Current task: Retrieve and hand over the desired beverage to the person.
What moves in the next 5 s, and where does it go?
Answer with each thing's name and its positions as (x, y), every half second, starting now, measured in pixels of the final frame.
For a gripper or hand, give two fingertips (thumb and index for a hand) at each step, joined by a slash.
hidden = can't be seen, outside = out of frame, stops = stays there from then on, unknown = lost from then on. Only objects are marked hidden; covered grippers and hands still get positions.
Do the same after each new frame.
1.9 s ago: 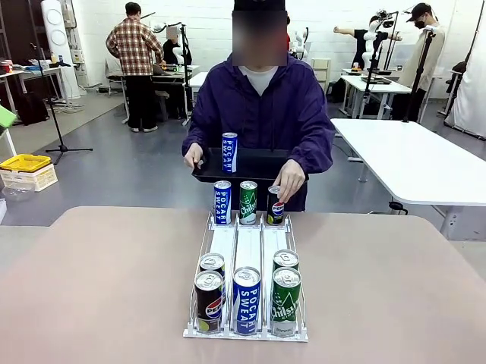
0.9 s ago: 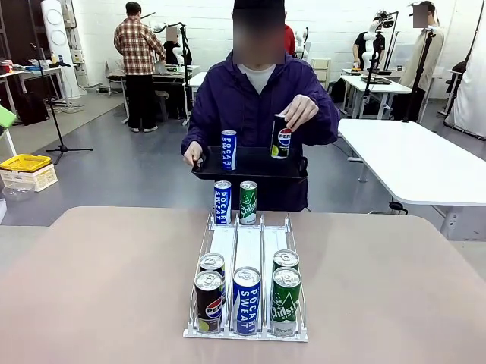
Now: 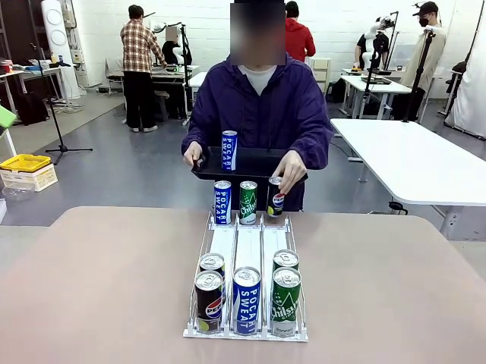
hand on the right: (273, 176)/(280, 188) (273, 185)/(281, 197) (299, 169)/(310, 182) (301, 168)/(303, 177) (302, 167)/(304, 177) (306, 163)/(308, 174) (308, 161)/(310, 172) (309, 160)/(311, 171) stops
robot's left gripper: (10, 125)/(2, 135) (10, 125)/(2, 135) (10, 125)/(2, 135) (10, 125)/(3, 136) (118, 164)/(89, 165) (190, 230)/(143, 224) (199, 235)/(152, 230) (199, 241)/(151, 236) (214, 278)/(165, 276) (221, 285)/(175, 281) (222, 286)/(178, 281)

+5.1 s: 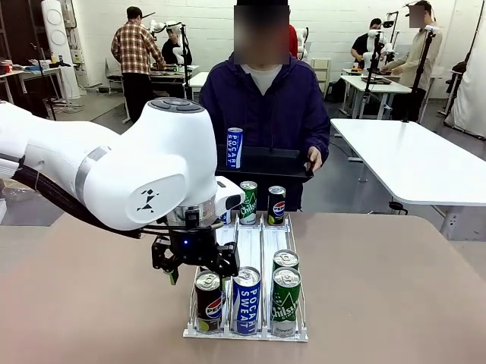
black Pepsi can: (209, 302) (209, 302) (209, 302) (207, 301) (208, 300) (215, 235) (258, 188) (268, 177) stops
black Pepsi can: (213, 282) (213, 282) (213, 282) (213, 282) (213, 282) (209, 299) stops
blue Pocari Sweat can: (235, 148) (235, 148) (235, 148) (235, 148) (234, 148) hidden (228, 134) (219, 143) (212, 161) (210, 171) (212, 172)
black serving tray: (256, 162) (256, 162) (256, 162) (256, 162) (256, 162) (255, 159) (252, 151) (245, 160) (240, 180) (240, 189) (241, 191)
hand on the left: outside outside outside outside outside outside (194, 139)/(189, 149) (181, 148)/(174, 159) (168, 166)/(163, 177) (165, 176)/(160, 186) (166, 177)/(161, 187)
hand on the right: (312, 160)/(314, 171) (312, 160)/(314, 171) (312, 160)/(314, 171) (312, 160)/(314, 171) (309, 156)/(314, 170) (308, 149)/(313, 165) (311, 142)/(313, 157) (313, 149)/(317, 164) (314, 164)/(321, 182) (315, 171)/(323, 190) (316, 173)/(325, 192)
robot's left gripper: (222, 287)/(178, 281) (228, 287)/(185, 282) (217, 288)/(193, 284) (217, 289)/(200, 286) (222, 287)/(196, 283) (231, 222)/(199, 217) (275, 163)/(239, 162) (287, 155)/(248, 152) stops

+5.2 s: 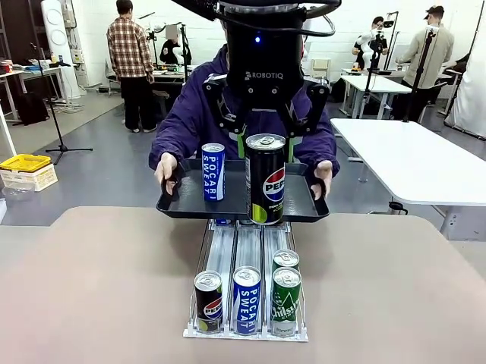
black Pepsi can: (266, 180) (265, 171) (264, 163) (264, 154) (261, 164) (260, 172) (264, 176) (264, 174) (264, 169) (266, 150) (279, 140)
blue Pocari Sweat can: (213, 172) (213, 172) (213, 171) (213, 171) (213, 169) (212, 168) (213, 166) (213, 164) (215, 159) (223, 142) (238, 135)
black serving tray: (243, 191) (243, 191) (242, 190) (242, 190) (241, 189) (241, 188) (242, 187) (242, 184) (243, 178) (245, 160) (260, 151)
hand on the left: (167, 177)/(162, 187) (167, 176)/(162, 186) (168, 175)/(162, 185) (168, 174)/(163, 184) (167, 173)/(162, 183) (167, 172)/(162, 182) (167, 171)/(163, 181) (168, 167)/(164, 178) (172, 161)/(167, 173) (182, 145)/(178, 157) (198, 140)/(195, 154)
hand on the right: (317, 174)/(327, 193) (318, 174)/(327, 194) (319, 174)/(327, 194) (320, 174)/(327, 194) (319, 172)/(326, 192) (319, 171)/(326, 191) (319, 169)/(326, 189) (318, 167)/(326, 187) (317, 163)/(324, 182) (309, 149)/(317, 164) (313, 143)/(320, 152)
robot's left gripper: (286, 157)/(247, 154) (286, 157)/(247, 154) (286, 157)/(247, 154) (280, 135)/(248, 133) (271, 139)/(245, 137) (275, 161)/(252, 159) (279, 163)/(249, 161) (283, 159)/(246, 157) (283, 157)/(246, 155) (258, 144)/(214, 139) (163, 165)/(124, 158)

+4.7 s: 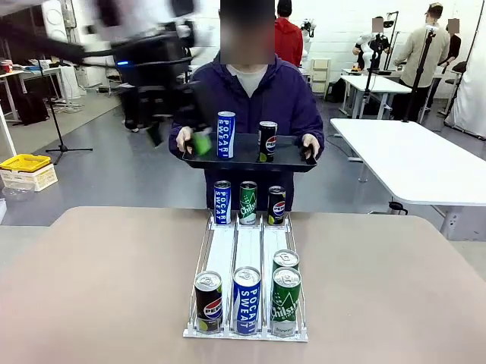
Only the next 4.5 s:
black Pepsi can: (267, 142) (297, 139) (336, 136) (365, 135) (387, 141) (403, 144) (412, 148) (420, 152) stops
blue Pocari Sweat can: (226, 135) (259, 135) (309, 135) (356, 136) (388, 143) (410, 150) (421, 154) (428, 158) stops
black serving tray: (246, 153) (277, 150) (316, 147) (349, 146) (376, 153) (398, 157) (408, 160) (415, 164) stops
hand on the left: (187, 139)/(182, 151) (222, 142)/(222, 157) (282, 148)/(286, 161) (342, 150)/(343, 160) (392, 161)/(395, 167) (419, 170)/(422, 176) (431, 174)/(435, 182) (439, 178)/(444, 186) (443, 180)/(448, 188) (443, 180)/(448, 188)
hand on the right: (306, 143)/(314, 157) (321, 139)/(330, 148) (335, 131)/(348, 138) (339, 127)/(354, 129) (352, 135)/(366, 134) (367, 139)/(379, 139) (375, 142)/(387, 142) (382, 144)/(394, 146) stops
robot's left gripper: (211, 149)/(169, 145) (160, 169)/(122, 162) (160, 169)/(123, 162) (151, 161)/(115, 155) (57, 113)/(38, 115) (21, 117)/(9, 125) (19, 121)/(8, 130) stops

